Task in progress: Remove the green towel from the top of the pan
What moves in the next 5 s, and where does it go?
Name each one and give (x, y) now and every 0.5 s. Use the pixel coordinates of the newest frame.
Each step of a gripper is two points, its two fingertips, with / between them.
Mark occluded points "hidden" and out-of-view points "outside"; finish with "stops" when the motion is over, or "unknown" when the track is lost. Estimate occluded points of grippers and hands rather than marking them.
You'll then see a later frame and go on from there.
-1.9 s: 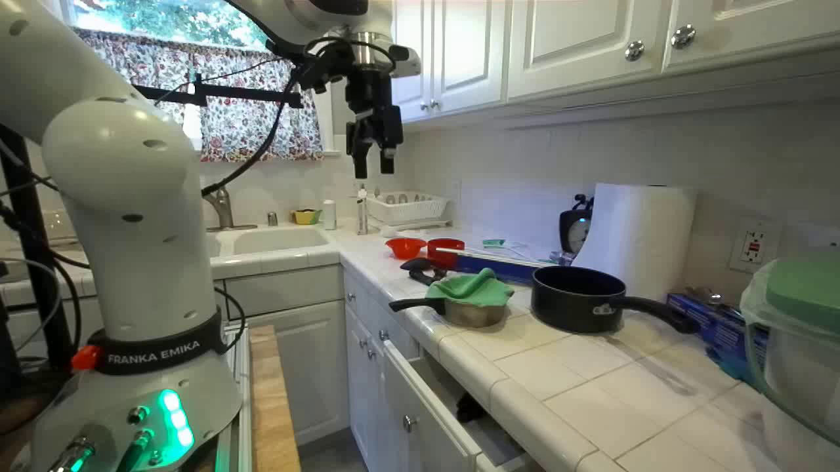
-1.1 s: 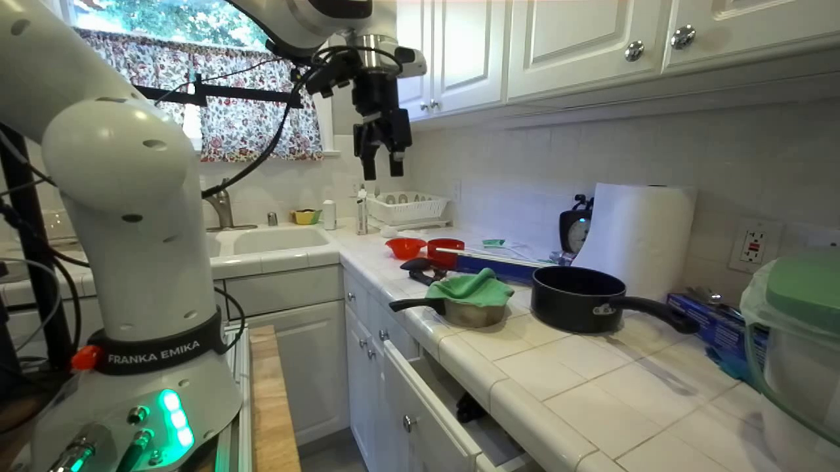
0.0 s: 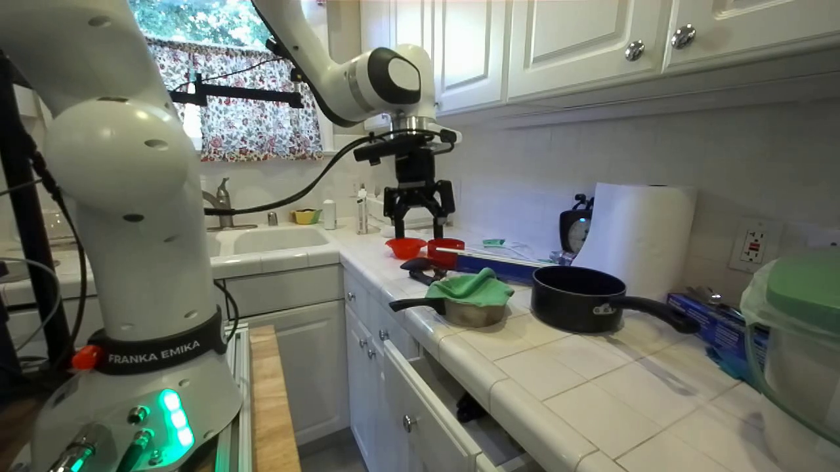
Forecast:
gripper: (438, 238)/(403, 239) (447, 243)/(410, 246) (444, 256)/(408, 259) (445, 268)/(408, 272) (445, 276)/(409, 281) (448, 278)/(413, 283) (440, 285)/(421, 288) (434, 286)/(432, 287) (438, 278)/(419, 282) (435, 283)/(422, 287) (432, 285)/(431, 286)

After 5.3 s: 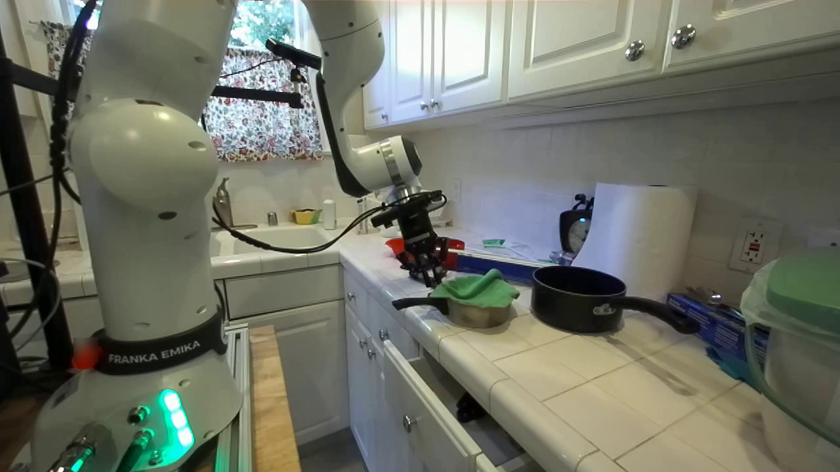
green towel: (475, 290) (475, 290) (475, 290) (475, 290) (476, 290) (479, 290) (481, 290) (481, 290) (486, 284) (491, 277) (504, 269)
gripper: (440, 282)/(431, 285) (453, 267)/(429, 280) (458, 267)/(428, 284) (455, 276)/(439, 286) (454, 278)/(444, 283) (454, 278)/(449, 281) (459, 275)/(456, 277) (464, 273)/(462, 275) (480, 255)/(478, 256) (493, 233)/(491, 234) (511, 213)/(510, 215)

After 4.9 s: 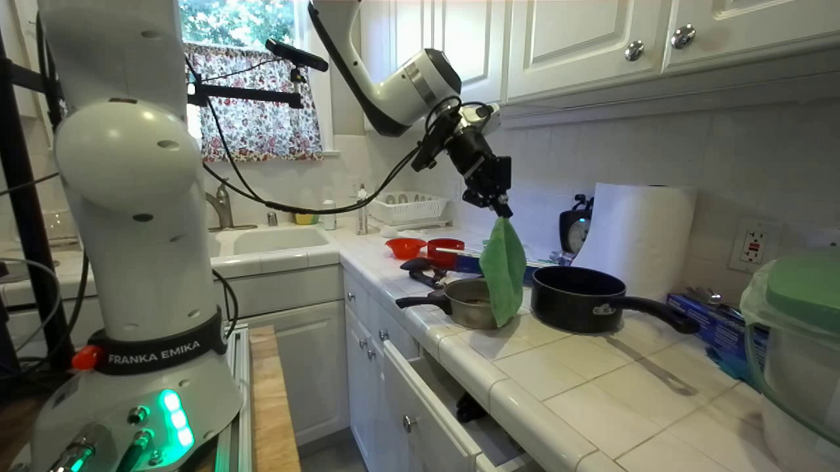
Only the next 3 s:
green towel: (503, 269) (514, 271) (526, 281) (547, 299) (556, 387) stops
gripper: (509, 216)/(508, 217) (522, 204)/(521, 205) (539, 206)/(537, 208) (559, 217)/(557, 219) (573, 233)/(571, 234) (564, 225)/(548, 228) (533, 198)/(509, 199)

